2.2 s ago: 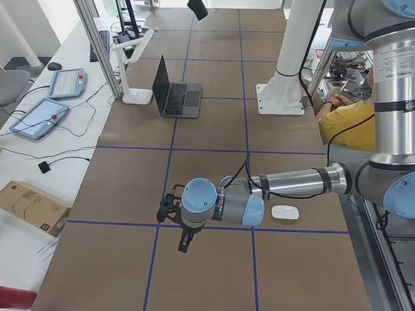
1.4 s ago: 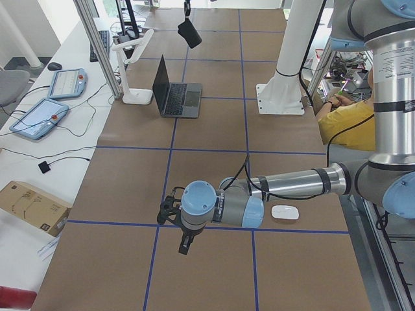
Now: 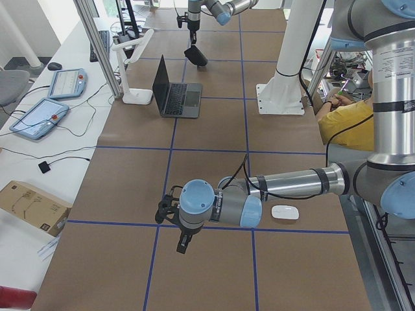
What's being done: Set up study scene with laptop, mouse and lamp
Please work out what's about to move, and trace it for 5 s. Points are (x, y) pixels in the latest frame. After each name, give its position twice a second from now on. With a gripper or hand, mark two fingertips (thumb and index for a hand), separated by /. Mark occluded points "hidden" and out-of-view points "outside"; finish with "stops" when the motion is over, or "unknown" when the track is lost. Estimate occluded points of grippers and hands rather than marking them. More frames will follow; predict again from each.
black mouse pad: (195, 56) (195, 61) (195, 61) (194, 64) (193, 67) (193, 66) (193, 66) (192, 65) stops
robot's left gripper: (183, 246)/(193, 222) (183, 246)/(192, 222) (182, 245)/(192, 221) (182, 243)/(191, 220) (181, 243)/(190, 219) (181, 243)/(190, 219) (181, 242)/(190, 218) (180, 240)/(190, 217) stops
robot's right gripper: (192, 49)/(192, 49) (191, 51)/(191, 51) (192, 53)/(192, 52) (191, 53)/(191, 53) (188, 57)/(188, 57) (183, 61)/(183, 61) (184, 58)/(184, 58) (185, 54)/(185, 54) (185, 53)/(185, 53) (188, 53)/(188, 53) (191, 53)/(191, 53)

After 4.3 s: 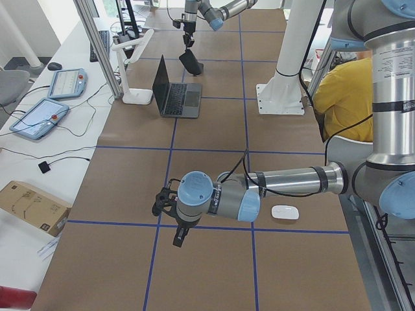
black mouse pad: (191, 63) (192, 62) (194, 61) (195, 61) (195, 60) (196, 60) (196, 65) (196, 71) (194, 72) stops
hand on the left: outside outside outside outside outside (341, 94)/(342, 90) (341, 96)/(343, 95) (341, 98)/(344, 99) stops
robot's right gripper: (187, 53)/(187, 53) (190, 53)/(190, 53) (192, 52)/(192, 52) (193, 51)/(193, 51) (197, 49)/(197, 49) (196, 48)/(196, 48) (192, 61)/(192, 61) (192, 63)/(192, 63) (185, 65)/(184, 65) (180, 66)/(179, 65) (181, 60)/(176, 57)

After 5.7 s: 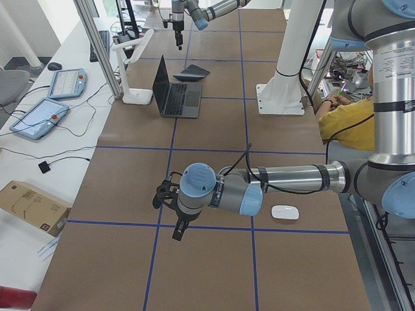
robot's left gripper: (178, 234)/(189, 211) (176, 227)/(186, 204) (176, 225)/(185, 202) (195, 216)/(202, 193) (220, 204)/(224, 183) (247, 209)/(249, 189) (265, 216)/(266, 196) (273, 213)/(273, 194) (279, 223)/(279, 203) (284, 222)/(283, 203) (287, 221)/(286, 203)
robot's right gripper: (180, 50)/(178, 46) (178, 37)/(177, 32) (185, 25)/(182, 20) (189, 22)/(186, 17) (189, 22)/(186, 17) (191, 23)/(188, 18) (192, 23)/(189, 18) stops

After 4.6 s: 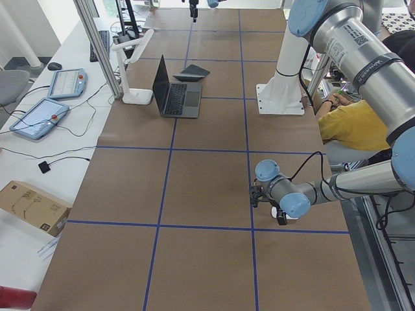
white computer mouse: (285, 213) (285, 213) (285, 213) (285, 213) (285, 213) (285, 213) hidden hidden hidden hidden (256, 149)
hand on the left: (341, 98)/(345, 100) outside outside outside outside outside outside outside outside outside (371, 67)/(373, 60)
robot's left gripper: (284, 223)/(284, 204) (288, 219)/(287, 201) (292, 221)/(291, 203) (292, 223)/(292, 205) (291, 223)/(290, 206) (292, 221)/(292, 208) (292, 217)/(291, 205) (293, 203)/(293, 191) (288, 191)/(288, 179) (275, 172)/(275, 161) (262, 157)/(262, 147)

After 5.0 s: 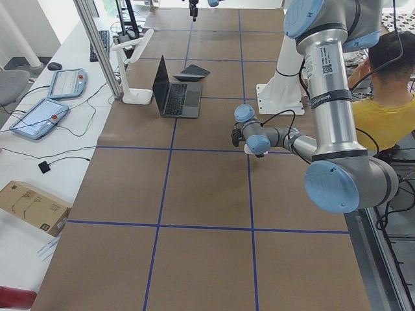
white computer mouse: (256, 149) (243, 127) (230, 109) (218, 92) (211, 82) (204, 72) (200, 65) stops
hand on the left: (371, 67)/(373, 60) (370, 67)/(372, 61) (369, 68)/(371, 61) (368, 69)/(371, 62) (368, 69)/(370, 62) (368, 69)/(370, 62) (367, 69)/(369, 62) (366, 68)/(368, 62) (364, 68)/(367, 62) (364, 68)/(366, 62) (359, 72)/(361, 66)
robot's left gripper: (262, 156)/(262, 146) (248, 136)/(248, 127) (234, 115)/(234, 107) (223, 100)/(223, 92) (215, 85)/(215, 78) (209, 74)/(209, 68) (203, 70)/(203, 65) stops

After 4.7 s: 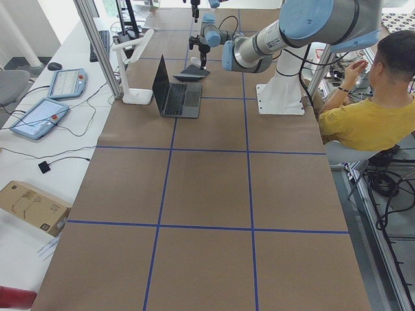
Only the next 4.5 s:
white computer mouse: (198, 63) (197, 67) (196, 71) stops
hand on the left: (364, 68)/(366, 62) (355, 75)/(356, 70) (346, 82)/(346, 77) (342, 89)/(342, 85) (341, 96)/(342, 92) (342, 98)/(343, 94) outside outside outside (340, 95)/(342, 91)
robot's left gripper: (202, 70)/(202, 65) (201, 72)/(200, 66) (201, 71)/(200, 63) (201, 66)/(201, 58) (207, 64)/(207, 55) (207, 81)/(211, 71) (194, 111)/(201, 100) (175, 166)/(187, 150) (192, 221)/(201, 198) (208, 243)/(215, 217)
robot's right gripper: (196, 23)/(193, 18) (196, 23)/(193, 18) (196, 23)/(193, 18) (195, 23)/(193, 17) (196, 23)/(194, 17) (196, 16)/(195, 10) (199, 9)/(198, 4) (207, 6)/(206, 0) stops

